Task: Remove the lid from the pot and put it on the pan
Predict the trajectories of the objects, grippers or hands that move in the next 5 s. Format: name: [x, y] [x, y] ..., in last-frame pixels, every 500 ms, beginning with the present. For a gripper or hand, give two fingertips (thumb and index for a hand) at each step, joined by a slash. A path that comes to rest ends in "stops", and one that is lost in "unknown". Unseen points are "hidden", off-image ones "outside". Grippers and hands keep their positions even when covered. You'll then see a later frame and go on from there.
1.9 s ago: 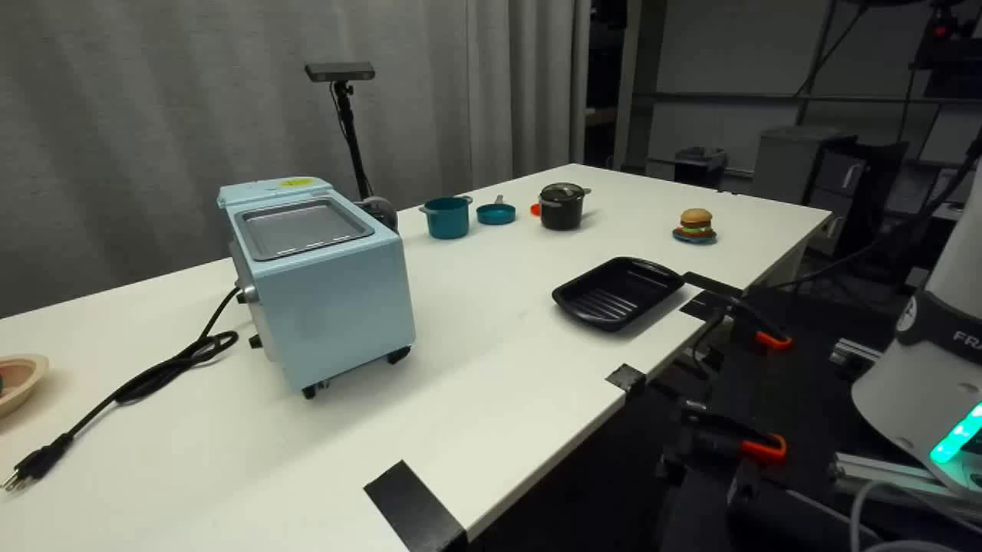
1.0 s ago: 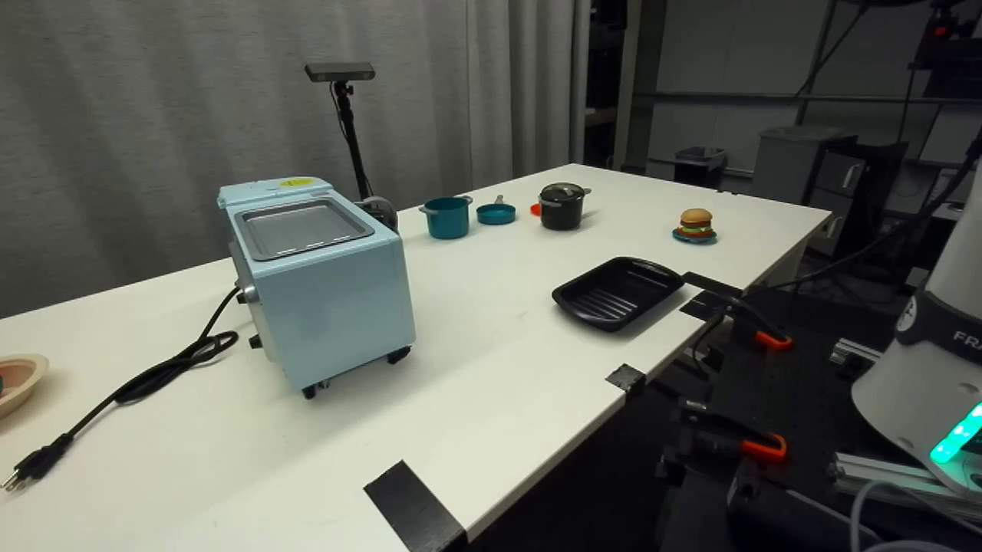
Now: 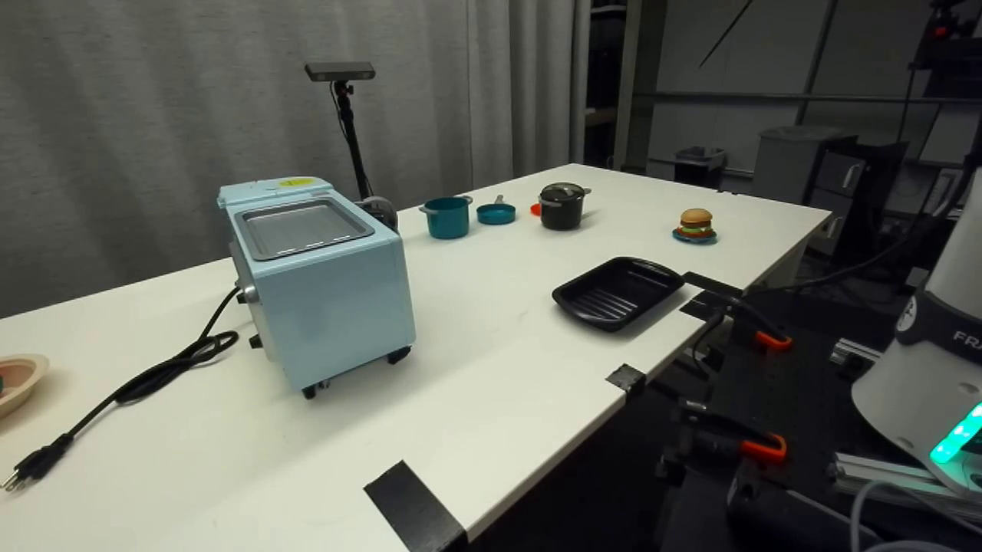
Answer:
gripper: outside outside [564, 53]/[538, 63] [598, 84]/[569, 96] [596, 91]/[566, 103] [590, 90]/[560, 103] [590, 99]/[560, 112] [597, 123]/[568, 137] [603, 143]/[574, 157] [592, 159]/[564, 172] [580, 170]/[552, 185]

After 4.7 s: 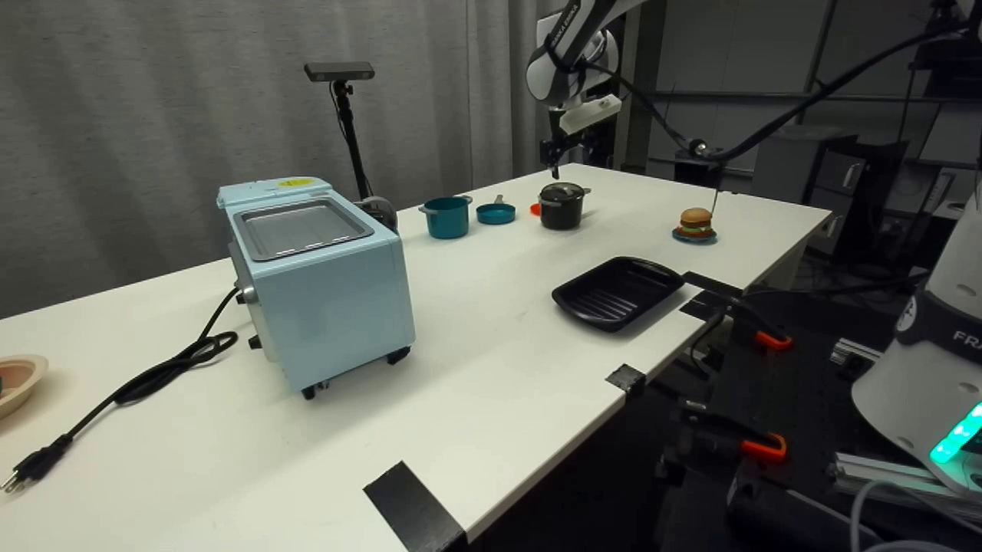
glass pot lid: [562, 190] [562, 190] [562, 190] [564, 188] [557, 180] [538, 177] [523, 185] [511, 193] [506, 194] [505, 191] [507, 199]
white VR controller: hidden hidden hidden hidden hidden hidden hidden [927, 156] [913, 165] stops
human hand: outside outside outside outside outside [967, 135]/[951, 144] [945, 137]/[927, 140] [920, 142]/[900, 140] [907, 153]/[886, 147] stops
gripper: [585, 163]/[558, 177] [576, 176]/[549, 191] [571, 185]/[550, 196] [566, 185]/[560, 188] [560, 176]/[555, 178] [539, 166]/[535, 168] [527, 180]/[523, 182] [513, 189]/[508, 190] [508, 190]/[503, 191] stops

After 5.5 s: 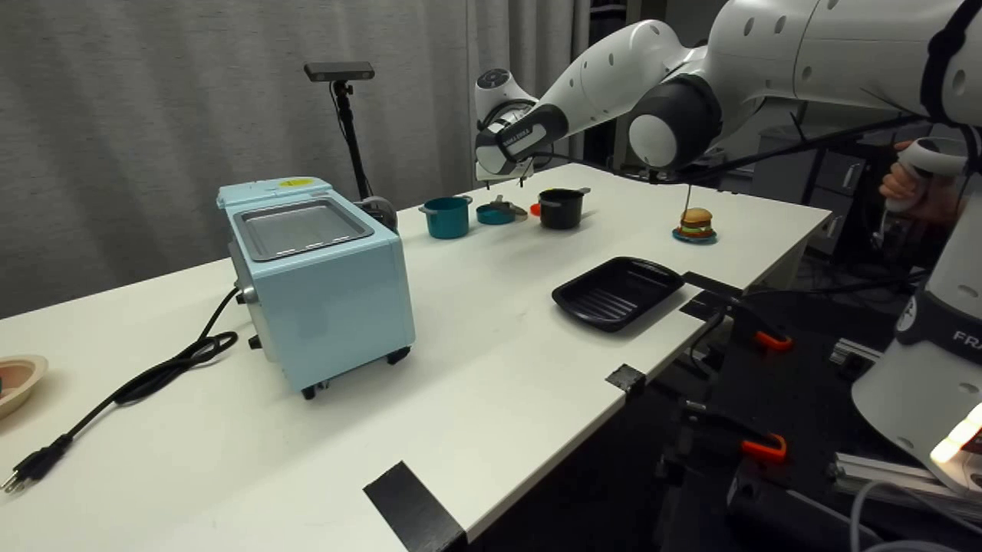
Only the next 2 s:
human hand: [918, 155]/[898, 147] [953, 132]/[936, 130] outside outside outside
gripper: [520, 183]/[491, 186] [525, 181]/[494, 186] [526, 160]/[495, 167] [524, 138]/[492, 145] [529, 118]/[497, 125]

